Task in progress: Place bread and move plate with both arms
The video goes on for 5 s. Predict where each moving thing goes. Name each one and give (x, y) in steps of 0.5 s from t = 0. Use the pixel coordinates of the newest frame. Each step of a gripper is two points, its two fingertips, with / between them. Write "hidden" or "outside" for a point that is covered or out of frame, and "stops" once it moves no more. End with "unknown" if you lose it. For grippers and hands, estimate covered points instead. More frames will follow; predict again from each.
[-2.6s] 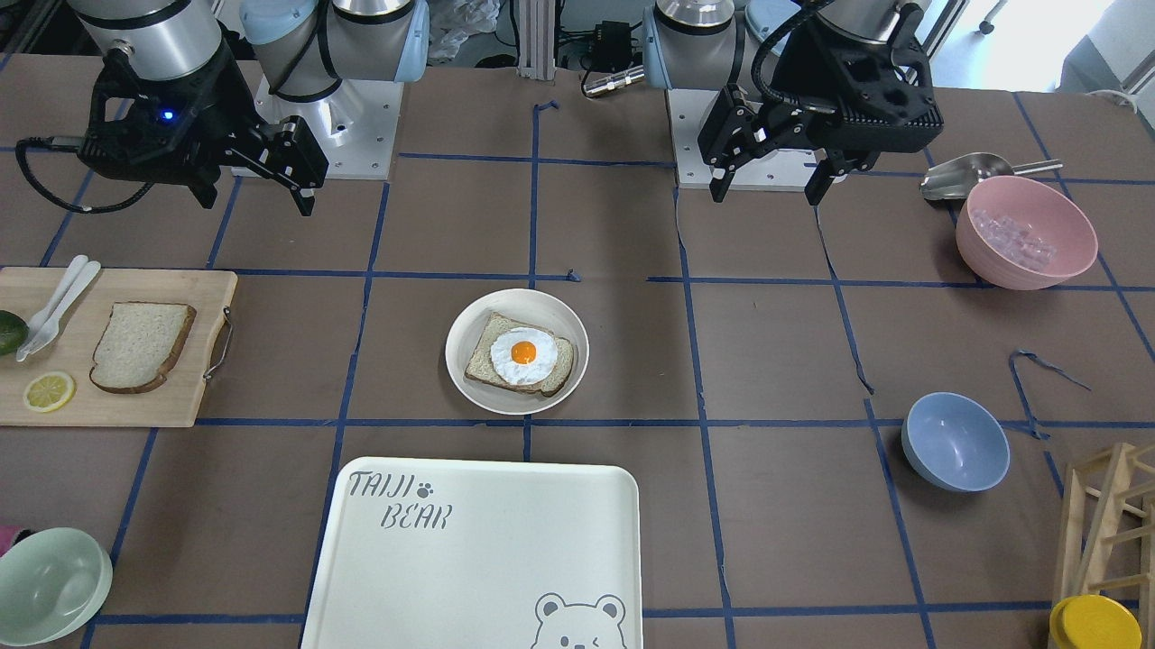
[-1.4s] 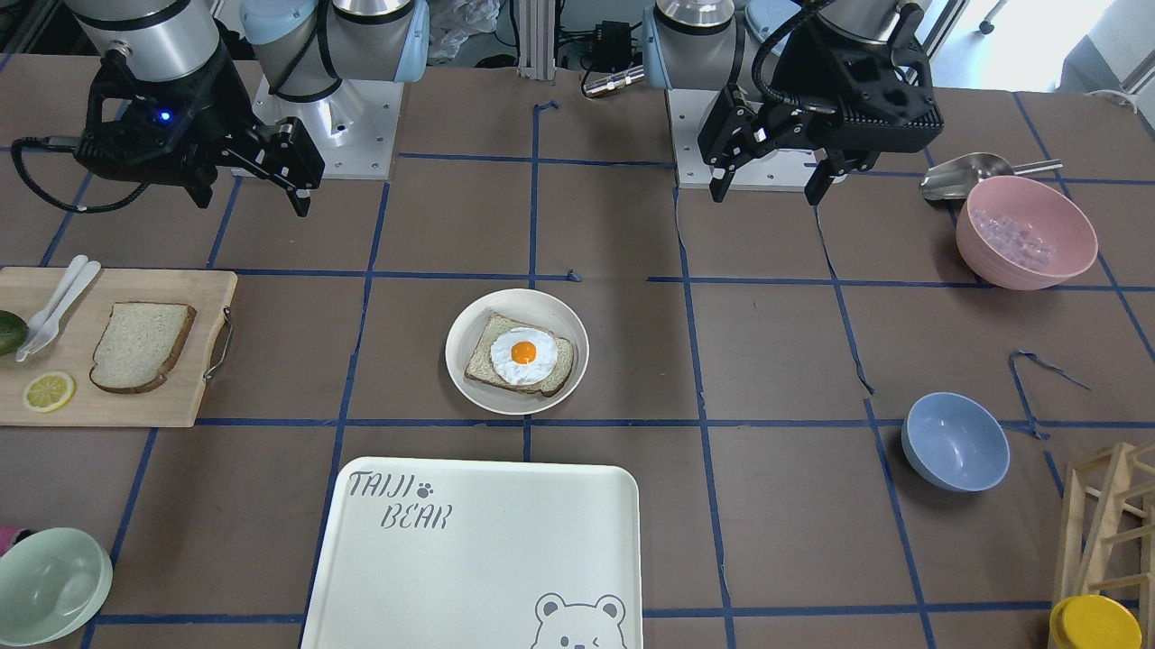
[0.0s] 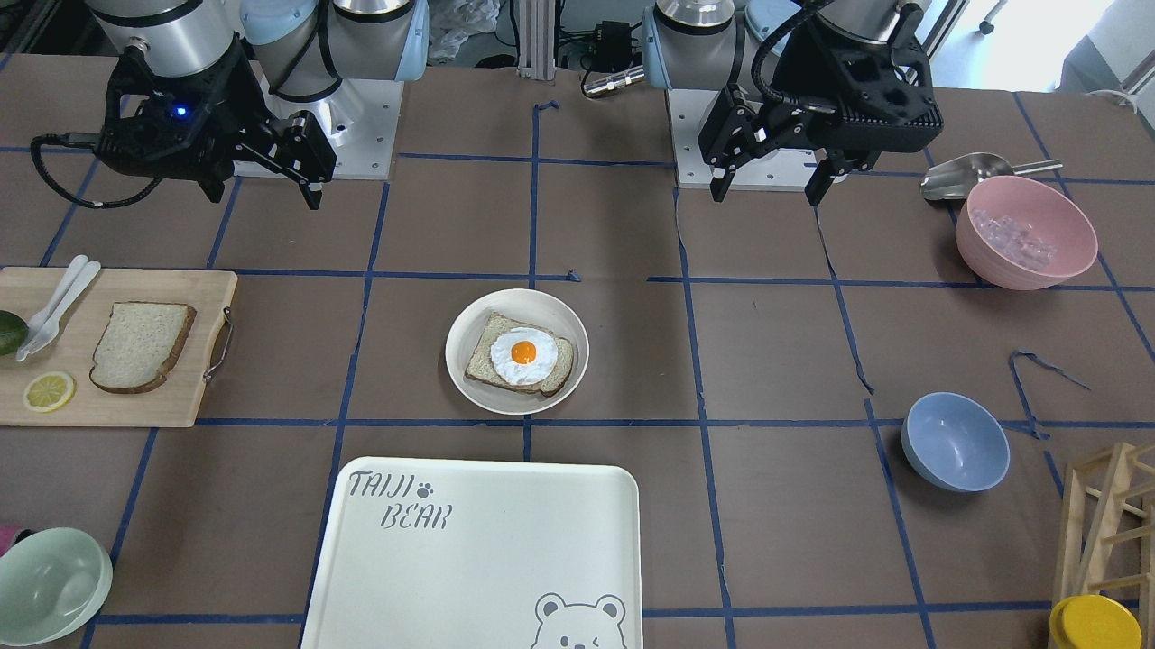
plain bread slice: (141, 346) (141, 346) (141, 346) (141, 346) (141, 346) (141, 346) (141, 346) (141, 346) (141, 346) (148, 339) (159, 326)
robot's right gripper: (314, 203)/(224, 197) (309, 218)/(221, 209) (238, 265)/(152, 247) (207, 320)/(132, 297) (206, 336)/(137, 312) (184, 351)/(134, 332) (173, 377)/(129, 358) (175, 383)/(135, 366) (170, 380)/(144, 369) (162, 365)/(157, 363) (154, 339)/(149, 337)

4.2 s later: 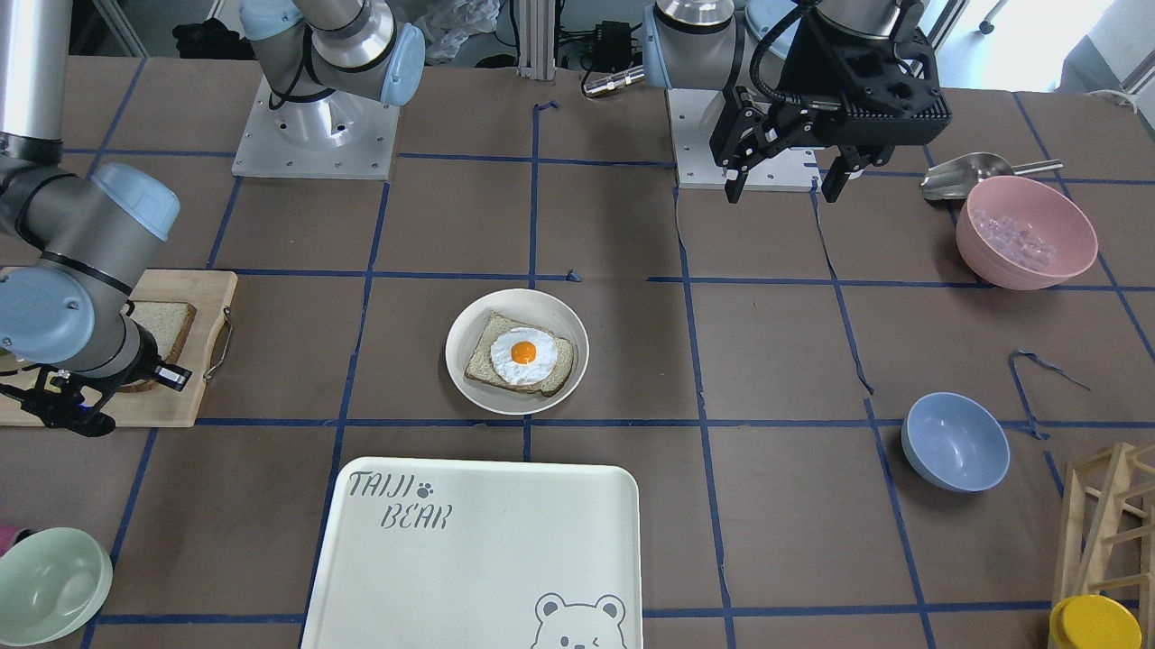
plain bread slice: (141, 346) (153, 334) (165, 321) (206, 312) (324, 311) (443, 311) (526, 317) (524, 341) stops
robot's left gripper: (823, 197)/(734, 198) (821, 196)/(733, 197) (822, 194)/(733, 195) (822, 192)/(733, 194) (823, 192)/(735, 193) (824, 191)/(735, 193) (823, 191)/(735, 193) (824, 191)/(735, 193) (823, 192)/(734, 193) (809, 213)/(724, 214) (742, 274)/(668, 272)
robot's right gripper: (163, 374)/(155, 370) (159, 356)/(154, 354) (154, 329)/(151, 327) (231, 312)/(229, 310) (420, 288)/(418, 287) (515, 291)/(514, 290) (536, 315)/(534, 313) (541, 332)/(537, 329) (542, 365)/(501, 335) (474, 352)/(401, 328) (393, 289)/(302, 294)

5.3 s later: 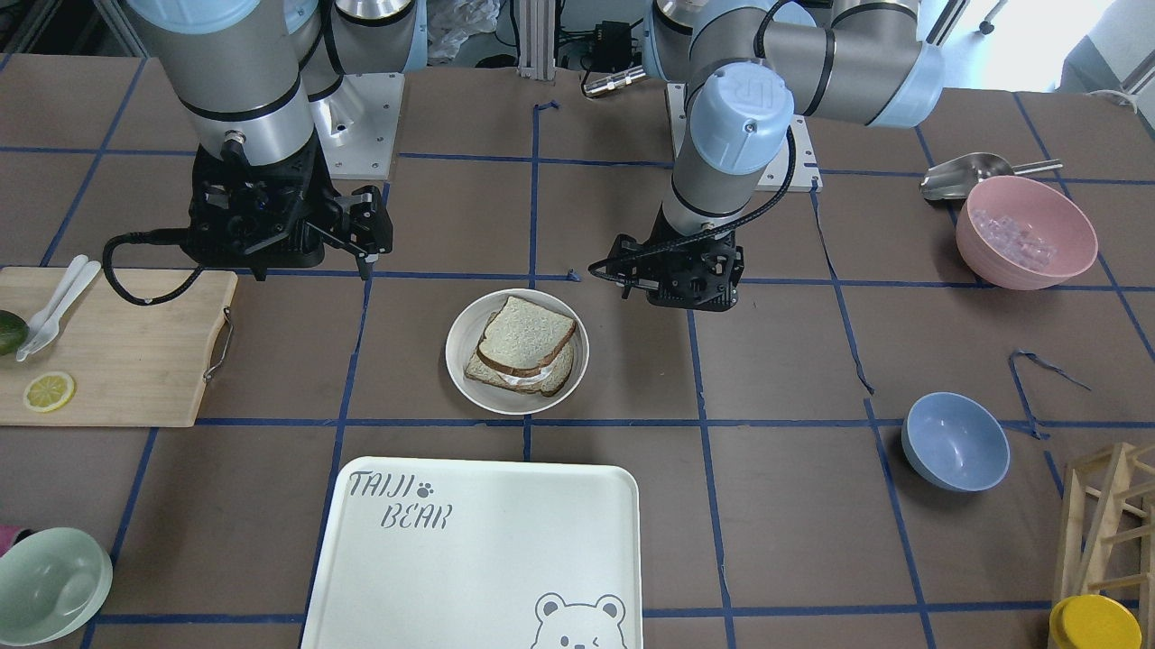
plain bread slice: (525, 337) (525, 337) (525, 337) (525, 336) (525, 334) (524, 340) (522, 349) (529, 365) (525, 411) (513, 471) (501, 531)
round white plate: (516, 352) (516, 352) (516, 352) (518, 351) (522, 350) (523, 355) (523, 362) (527, 380) (520, 428) (506, 489) (492, 551)
bread slice with fried egg: (522, 357) (522, 357) (522, 357) (522, 356) (523, 355) (525, 361) (526, 369) (532, 386) (525, 433) (511, 494) (497, 555)
robot's left gripper: (698, 300)/(630, 293) (662, 350)/(599, 336) (642, 360)/(585, 346) (629, 364)/(584, 352) (617, 372)/(577, 362) (599, 371)/(592, 369) (593, 368)/(590, 367) (606, 376)/(604, 375) (604, 420)/(601, 420) (592, 495)/(589, 495) (581, 549)/(577, 549)
robot's right gripper: (363, 273)/(269, 274) (339, 268)/(243, 265) (320, 254)/(223, 249) (328, 242)/(232, 238) (326, 241)/(231, 237) (323, 244)/(227, 239) (317, 245)/(220, 240) (315, 253)/(215, 248) (315, 254)/(215, 249) (315, 250)/(214, 245) (315, 242)/(214, 238)

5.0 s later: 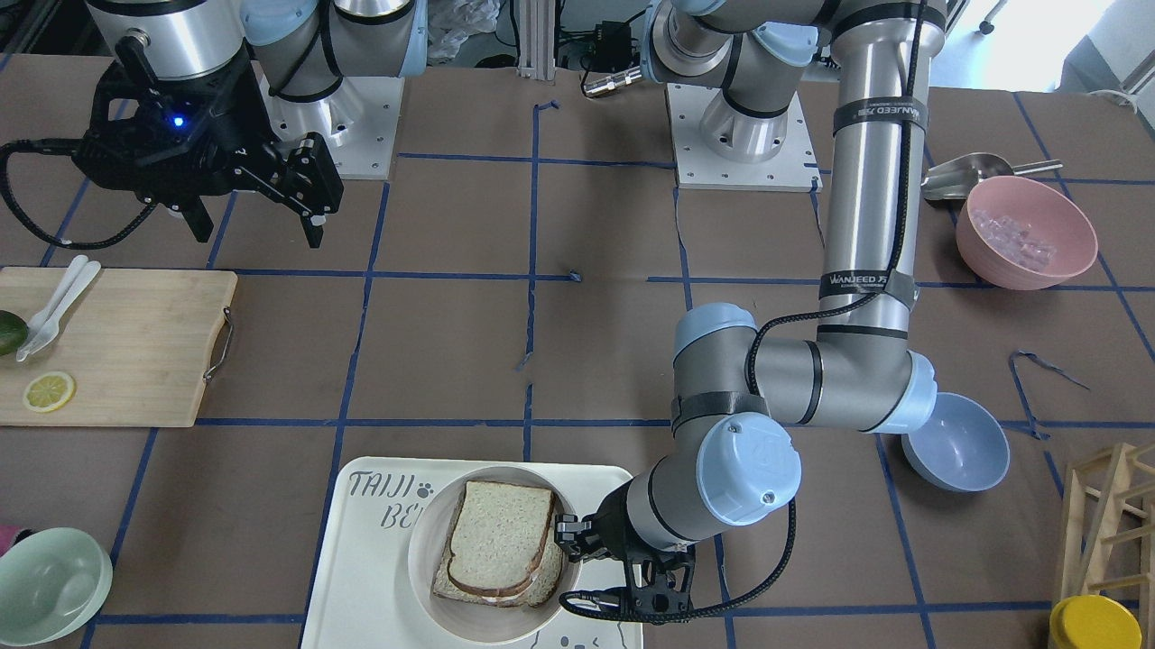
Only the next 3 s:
robot's left gripper: (580, 550)/(577, 550) (578, 555)/(571, 554) (613, 537)/(549, 525) (658, 400)/(579, 384) (696, 242)/(612, 225) (738, 202)/(653, 190) (796, 219)/(706, 215)

